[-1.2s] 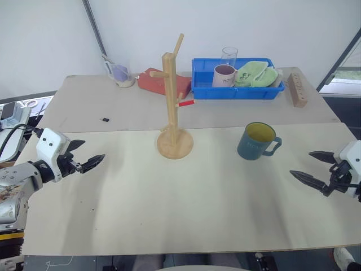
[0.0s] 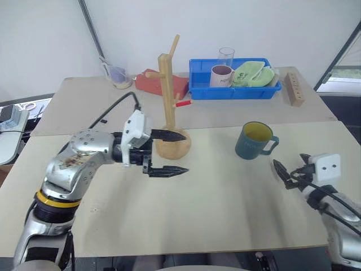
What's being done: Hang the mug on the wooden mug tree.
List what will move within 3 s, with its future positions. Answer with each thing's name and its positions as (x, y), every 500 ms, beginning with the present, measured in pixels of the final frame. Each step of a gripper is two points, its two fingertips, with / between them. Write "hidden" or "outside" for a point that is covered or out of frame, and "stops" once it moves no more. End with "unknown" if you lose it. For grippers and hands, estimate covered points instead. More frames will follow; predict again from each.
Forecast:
teal mug with yellow interior: (255, 141) (254, 140) (254, 139) (254, 139) (231, 134) (207, 127) (192, 119)
left gripper: (187, 138)/(189, 170) (197, 143)/(197, 176) (198, 144)/(198, 177) (200, 146)/(199, 178) (170, 132)/(177, 159) (147, 121)/(159, 145) (145, 117)/(159, 140)
right gripper: (300, 154)/(274, 160) (290, 149)/(267, 153) (281, 145)/(264, 150) (272, 141)/(261, 146) (244, 122)/(239, 126) (215, 104)/(213, 109) (194, 96)/(193, 101)

